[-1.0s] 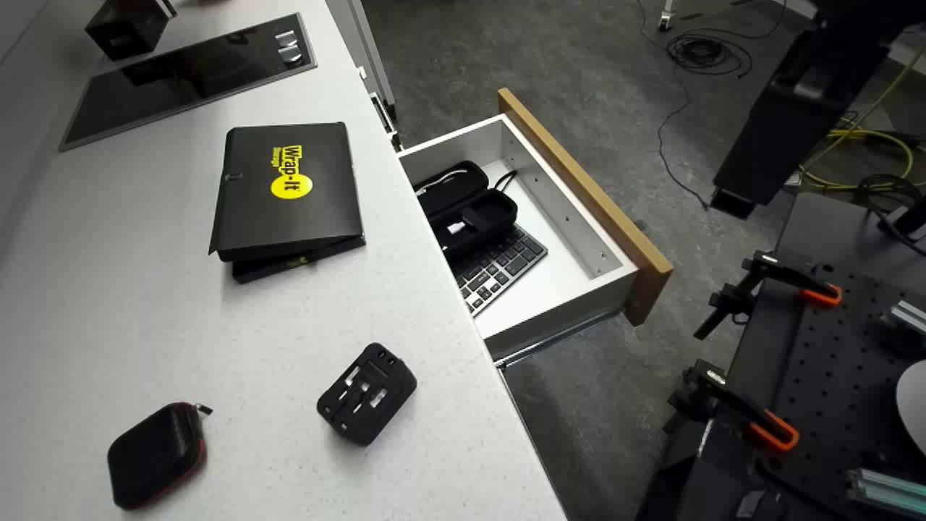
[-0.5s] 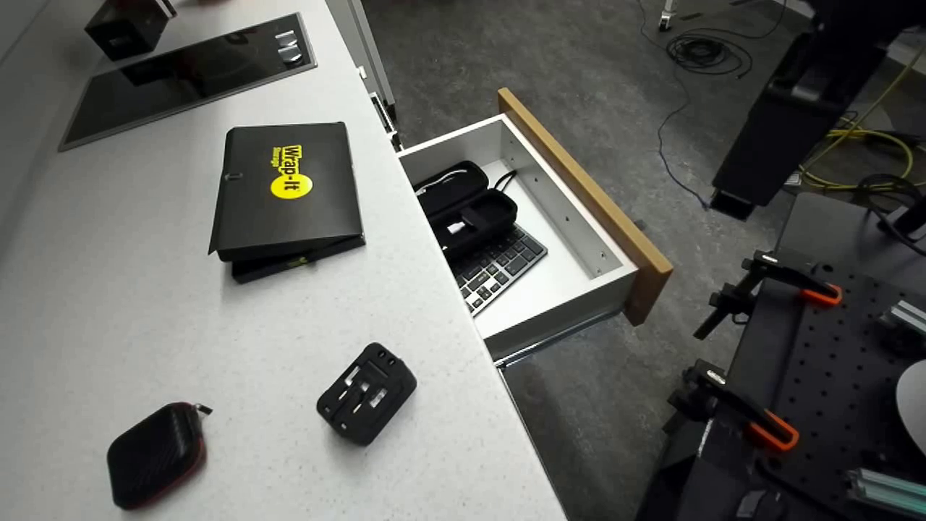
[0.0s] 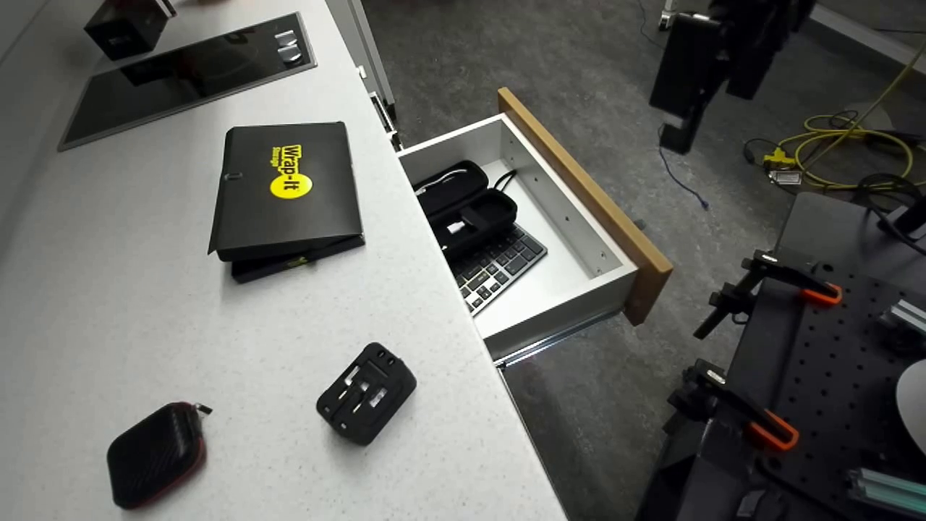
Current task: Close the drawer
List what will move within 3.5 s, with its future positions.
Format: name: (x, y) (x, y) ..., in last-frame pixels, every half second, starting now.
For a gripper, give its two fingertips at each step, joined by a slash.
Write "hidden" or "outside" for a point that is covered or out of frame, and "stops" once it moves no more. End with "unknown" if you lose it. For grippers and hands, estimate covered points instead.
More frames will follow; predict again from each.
white drawer with wooden front: (527, 234) (527, 234) (527, 234) (527, 234) (526, 235) (511, 240) (452, 258) (435, 264)
robot gripper: (673, 151)/(739, 97) (644, 129)/(709, 93) (610, 114)/(675, 88) (595, 115)/(658, 96) (589, 127)/(648, 115) (545, 164)/(601, 160) (489, 189)/(543, 181) (476, 197)/(528, 189)

